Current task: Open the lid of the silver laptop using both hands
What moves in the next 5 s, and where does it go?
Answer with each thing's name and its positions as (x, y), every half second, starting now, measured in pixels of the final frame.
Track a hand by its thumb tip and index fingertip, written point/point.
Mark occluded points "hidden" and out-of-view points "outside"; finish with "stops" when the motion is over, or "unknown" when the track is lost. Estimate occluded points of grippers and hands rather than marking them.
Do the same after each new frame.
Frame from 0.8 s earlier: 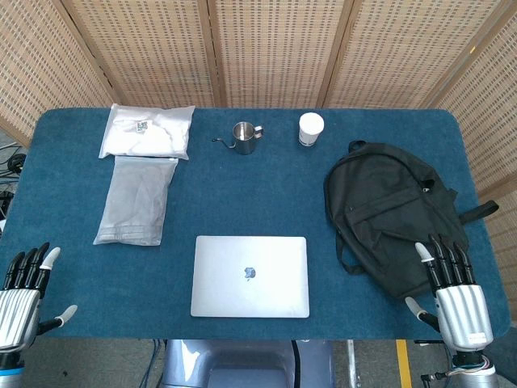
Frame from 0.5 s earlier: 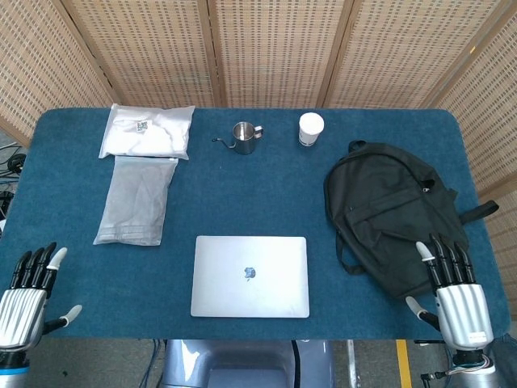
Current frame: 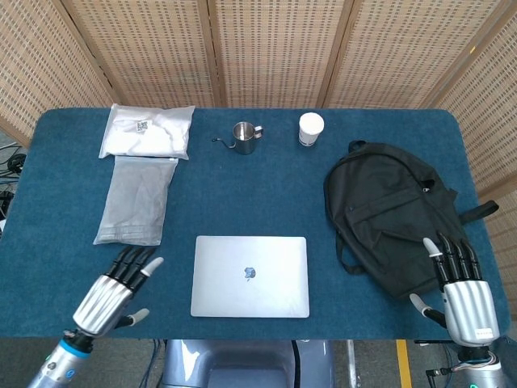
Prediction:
silver laptop: (250, 276) (250, 276) (250, 276) (250, 276) (252, 270) (254, 261) (253, 251) (252, 246) (249, 243) stops
left robot hand: (147, 311)/(162, 259) (218, 325)/(255, 288) (245, 319)/(279, 291) (260, 316)/(291, 290) (263, 311)/(292, 286) (262, 302)/(291, 278) (259, 270)/(283, 240) (252, 247)/(271, 210) (245, 241)/(263, 201) (242, 238)/(260, 199) (241, 237)/(260, 198)
right robot hand: (411, 296)/(426, 239) (415, 293)/(431, 237) (416, 293)/(433, 236) (419, 292)/(437, 235) (419, 292)/(439, 234) (419, 292)/(438, 234) (416, 292)/(434, 235) (412, 293)/(428, 236) (385, 292)/(385, 252) (343, 291)/(326, 273) (306, 290)/(291, 275)

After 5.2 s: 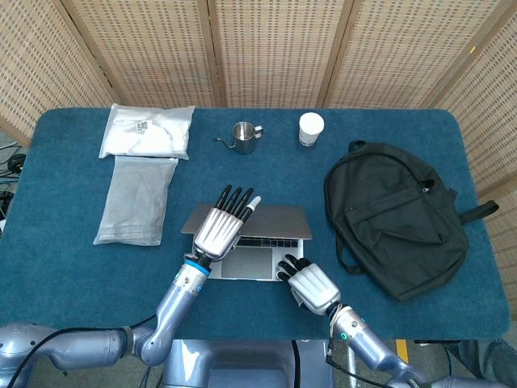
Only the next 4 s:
silver laptop: (247, 241) (246, 240) (244, 239) (244, 235) (245, 228) (246, 222) stops
left robot hand: (240, 237)/(259, 198) (238, 234)/(257, 195) (227, 218)/(243, 179) (219, 200)/(233, 162) (220, 189)/(235, 151) (221, 179)/(235, 140) (217, 171)/(230, 132) (211, 170)/(223, 130) (192, 172)/(203, 129)
right robot hand: (292, 289)/(279, 274) (291, 287)/(279, 272) (296, 288)/(285, 272) (297, 289)/(286, 273) (295, 291)/(284, 276) (294, 292)/(283, 278) (295, 291)/(285, 278) (296, 290)/(286, 276) (310, 275)/(297, 258)

